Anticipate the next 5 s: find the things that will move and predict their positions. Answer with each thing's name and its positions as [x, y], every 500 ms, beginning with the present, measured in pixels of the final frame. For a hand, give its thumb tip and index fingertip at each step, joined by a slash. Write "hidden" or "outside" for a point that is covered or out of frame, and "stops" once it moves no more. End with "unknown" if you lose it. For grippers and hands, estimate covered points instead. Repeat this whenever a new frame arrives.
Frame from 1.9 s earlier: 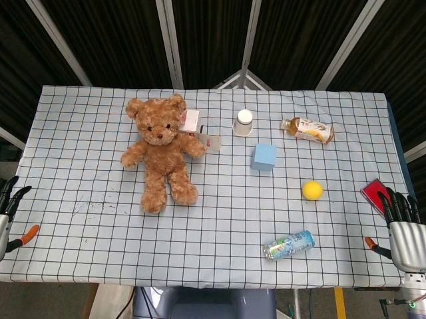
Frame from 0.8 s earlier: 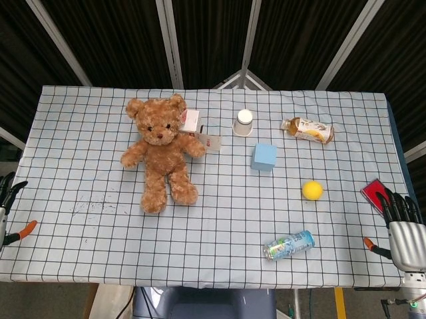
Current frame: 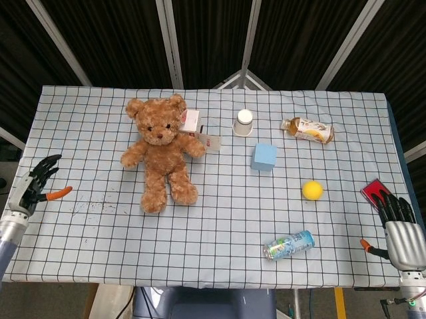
left robot hand: [72, 188]/[59, 163] [100, 163]/[94, 143] [120, 164]/[117, 145] [132, 167]/[128, 145] [135, 164]/[131, 145] [136, 161]/[133, 145] [130, 158]/[130, 145] [128, 155]/[129, 146] [128, 152]/[128, 144] [133, 150]/[133, 142] [126, 154]/[127, 146]

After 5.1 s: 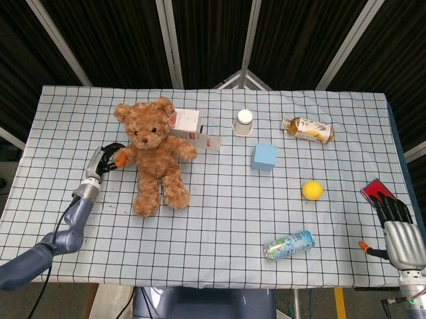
brown teddy bear: [154, 154] [162, 154] [164, 155] [163, 155] [169, 156] [161, 155] [162, 156] [161, 156] [166, 155] [162, 155] [158, 154]
left robot hand: [124, 155]/[125, 147] [133, 151]/[134, 144] [136, 153]/[137, 146] [136, 154]/[137, 146] [143, 152]/[143, 145] [135, 154]/[135, 146] [134, 153]/[135, 145] [134, 153]/[135, 145] [139, 154]/[139, 144] [145, 160]/[134, 131] [109, 167]/[95, 131]

